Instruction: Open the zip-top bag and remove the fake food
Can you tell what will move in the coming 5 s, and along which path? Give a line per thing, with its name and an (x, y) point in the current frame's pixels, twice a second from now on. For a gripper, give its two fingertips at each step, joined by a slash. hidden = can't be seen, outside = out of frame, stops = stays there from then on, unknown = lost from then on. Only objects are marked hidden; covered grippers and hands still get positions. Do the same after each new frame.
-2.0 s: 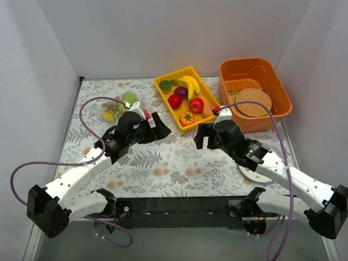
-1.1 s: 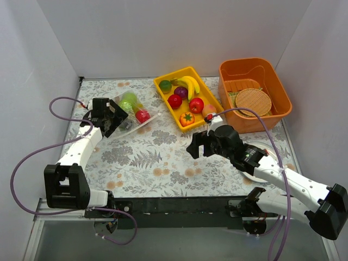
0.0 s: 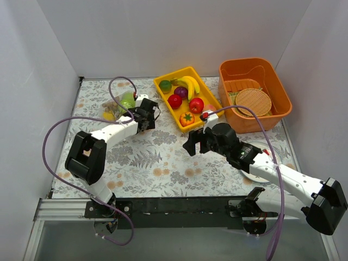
clear polka-dot zip-top bag: (128, 114) (128, 114) (128, 114) (129, 115) (141, 127) (157, 139) (163, 139) (165, 137) (163, 136) (164, 135) (174, 143)
red apple: hidden hidden hidden (144, 114) (154, 123) (163, 129) (168, 132) (170, 130) (170, 129) (171, 128) (175, 137)
dark purple plum: hidden hidden hidden hidden (141, 140) (150, 147) (153, 147) (154, 145) (152, 142) (154, 142) (163, 151)
green apple: (125, 107) (125, 107) (125, 107) (126, 108) hidden (155, 137) (161, 138) (163, 136) (160, 133) (162, 133) (180, 141)
pale green cabbage: (129, 99) (129, 99) (129, 99) (129, 100) hidden (170, 137) (180, 141) (183, 140) (180, 136) (182, 136) (195, 145)
yellow mango-shaped fruit: (109, 116) (109, 116) (109, 116) (111, 119) hidden (149, 156) (158, 154) hidden hidden hidden (176, 153)
yellow starfruit: hidden hidden (137, 107) (137, 107) hidden (166, 143) (172, 145) (174, 143) (172, 141) (173, 141) (184, 149)
robot's left gripper: (136, 125)/(147, 124) (135, 121)/(146, 124) (133, 124)/(142, 127) (139, 122)/(140, 123) (149, 128)/(150, 128) (152, 129)/(153, 129) (154, 129)/(155, 130) (156, 128)/(157, 128) (157, 125)/(158, 126) (158, 125)/(159, 125) (156, 117)/(164, 124)
robot's right gripper: (183, 145)/(198, 138) (185, 142)/(200, 136) (186, 143)/(202, 136) (188, 142)/(203, 135) (185, 134)/(201, 128) (189, 128)/(200, 118) (184, 134)/(186, 120) (182, 123)/(183, 109) (180, 121)/(180, 109) (181, 117)/(181, 113) (179, 127)/(179, 127)

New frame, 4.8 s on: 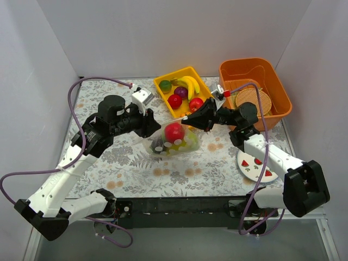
clear polka-dot zip-top bag: (169, 139) (180, 151) (175, 152) (172, 152) (172, 151) (174, 150) (183, 145) (195, 131) (203, 122) (204, 123) (188, 148)
red apple: (175, 132) (174, 146) (170, 149) (168, 151) (168, 151) (168, 149) (177, 144) (188, 130) (194, 120) (189, 118) (171, 145)
dark purple plum: (159, 146) (169, 159) (166, 160) (164, 162) (163, 161) (163, 160) (173, 155) (187, 142) (195, 134) (194, 128) (179, 157)
green apple: (175, 138) (186, 145) (181, 144) (177, 143) (177, 143) (179, 142) (187, 137) (198, 125) (206, 118) (207, 119) (192, 144)
pale green cabbage: (190, 140) (202, 152) (193, 148) (188, 146) (188, 146) (191, 146) (200, 142) (211, 127) (225, 124) (225, 127) (211, 150)
yellow mango-shaped fruit: (172, 149) (183, 158) hidden hidden hidden hidden hidden hidden (204, 139) hidden hidden
yellow starfruit: (180, 145) (190, 155) (185, 152) (183, 151) (183, 150) (184, 150) (192, 146) (204, 133) (212, 127) (208, 129) (196, 154)
robot's left gripper: (157, 122)/(162, 126) (165, 115)/(171, 124) (168, 125)/(173, 136) (176, 126)/(179, 135) (179, 128)/(181, 134) (179, 128)/(180, 130) (176, 134)/(177, 136) (166, 142)/(167, 143) (160, 141)/(163, 145) (158, 114)/(168, 124) (168, 125)/(174, 132)
robot's right gripper: (181, 121)/(181, 121) (176, 129)/(176, 129) (178, 135)/(178, 135) (177, 135)/(177, 135) (175, 135)/(175, 135) (178, 133)/(178, 133) (187, 127)/(187, 127) (205, 106)/(205, 106) (211, 99)/(211, 99) (200, 109)/(200, 109) (191, 127)/(191, 127)

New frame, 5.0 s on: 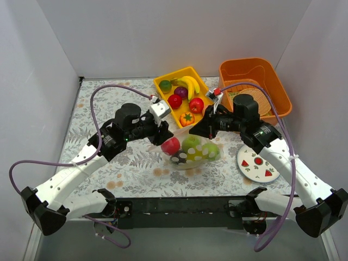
clear polka-dot zip-top bag: (188, 149) (184, 151) (169, 144) (156, 148) (155, 151) (155, 152) (155, 152) (154, 151) (153, 150) (148, 144) (145, 140)
red apple: (170, 146) (165, 149) (156, 152) (157, 159) (162, 161) (163, 162) (163, 162) (163, 162) (161, 157) (155, 146) (156, 132)
dark purple plum: (178, 158) (176, 159) hidden hidden hidden hidden hidden hidden hidden hidden (151, 147)
green apple: (191, 145) (187, 146) (168, 140) (157, 136) (162, 140) (159, 143) (156, 144) (158, 143) (161, 141) (153, 137) (149, 135)
pale green cabbage: (210, 151) (206, 149) (182, 138) (163, 133) (164, 135) hidden hidden hidden (162, 133) (153, 129) (148, 126)
yellow mango-shaped fruit: hidden hidden hidden (141, 159) (143, 159) (143, 159) (144, 159) (143, 158) (142, 157) (138, 154) (135, 151)
yellow starfruit: (196, 154) (193, 155) (179, 144) (165, 143) (167, 145) (167, 146) (167, 147) (166, 147) hidden hidden (158, 138)
robot's left gripper: (169, 128)/(174, 135) (171, 136)/(174, 140) (163, 134)/(164, 135) (157, 128)/(158, 129) (163, 137)/(164, 137) (166, 136)/(167, 136) (169, 136)/(170, 136) (166, 136)/(167, 136) (157, 136)/(158, 136) (144, 132)/(145, 131) (139, 130)/(140, 130)
robot's right gripper: (189, 130)/(189, 130) (183, 135)/(183, 135) (172, 129)/(176, 123) (164, 127)/(176, 118) (168, 150)/(172, 146) (164, 165)/(172, 155) (159, 168)/(169, 154) (159, 167)/(167, 157) (159, 161)/(168, 151) (151, 146)/(161, 136) (150, 136)/(160, 127)

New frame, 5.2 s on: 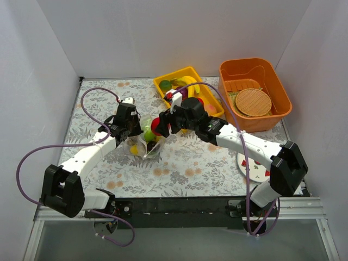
clear polka-dot zip-top bag: (146, 139) (145, 137) (136, 137) (138, 140) stops
red apple: (159, 126) (180, 107) stops
dark purple plum: (152, 146) (150, 145) (144, 143) (144, 148) hidden hidden hidden hidden hidden hidden hidden
green apple: (150, 135) (147, 133) (137, 132) (139, 134) (140, 135) (139, 137) hidden hidden hidden (138, 134) (139, 132)
pale green cabbage: (148, 126) (146, 126) (136, 125) (139, 125) hidden hidden hidden hidden hidden hidden (140, 125)
yellow mango-shaped fruit: (135, 150) (134, 150) (129, 153) (127, 153) (127, 153) (128, 153) (126, 150) (125, 148) stops
yellow starfruit: (158, 138) (155, 135) (146, 133) (148, 137) (149, 138) (149, 138) hidden hidden (149, 138) (148, 135) hidden
robot's left gripper: (139, 129)/(140, 129) (137, 129)/(138, 129) (129, 126)/(130, 126) (139, 127)/(140, 126) (144, 126)/(145, 125) (151, 131)/(152, 131) (151, 131)/(152, 131) (152, 131)/(153, 131) (149, 129)/(150, 129) (150, 128)/(152, 128) (131, 121)/(141, 118)
robot's right gripper: (155, 129)/(165, 121) (178, 104)/(189, 100) (176, 106)/(190, 102) (181, 107)/(190, 103) (151, 143)/(155, 139) (143, 156)/(152, 148) (138, 153)/(150, 144) (144, 151)/(149, 147) (147, 148)/(153, 144) (137, 149)/(147, 142) (137, 148)/(147, 142)

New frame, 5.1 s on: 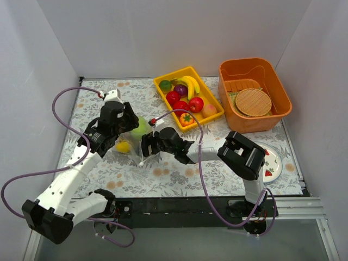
yellow starfruit: hidden hidden hidden (142, 144) (142, 144) (147, 141) (151, 139) stops
robot's left gripper: (129, 120)/(137, 118) (128, 133)/(129, 133) (130, 137)/(131, 137) (129, 137)/(130, 136) (130, 137)/(131, 137) (130, 137)/(131, 137) (130, 136)/(131, 136) (130, 132)/(132, 131) (129, 126)/(132, 125) (127, 125)/(133, 123) (129, 125)/(137, 123)
robot's right gripper: (137, 148)/(148, 142) (135, 150)/(145, 144) (136, 154)/(147, 147) (139, 154)/(149, 148) (142, 153)/(152, 147) (148, 153)/(158, 146) (159, 144)/(169, 138) (189, 112)/(200, 111) (193, 112)/(205, 112) (191, 109)/(206, 109) (189, 112)/(202, 111)

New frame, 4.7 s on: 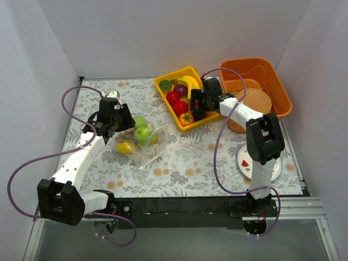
green apple: (143, 135) (143, 135) (143, 135) (144, 140) (147, 146) (150, 149) (153, 147) (161, 140) (177, 118) (188, 90) (185, 91)
yellow starfruit: (152, 138) (152, 138) (152, 138) (149, 133) stops
robot's left gripper: (127, 124)/(134, 122) (130, 125)/(137, 123) (136, 123)/(139, 121) (136, 132)/(139, 131) (138, 137)/(139, 137) (138, 139)/(139, 138) (137, 139)/(138, 138) (135, 139)/(137, 138) (135, 135)/(137, 135) (136, 129)/(138, 128) (135, 125)/(139, 124)
robot's right gripper: (191, 108)/(206, 108) (176, 124)/(185, 122) (153, 146)/(160, 144) (143, 142)/(154, 140) (140, 142)/(152, 139) (142, 150)/(155, 146) (144, 147)/(157, 142) (150, 147)/(163, 141) (167, 119)/(180, 114) (178, 85)/(191, 84) (179, 90)/(192, 89)

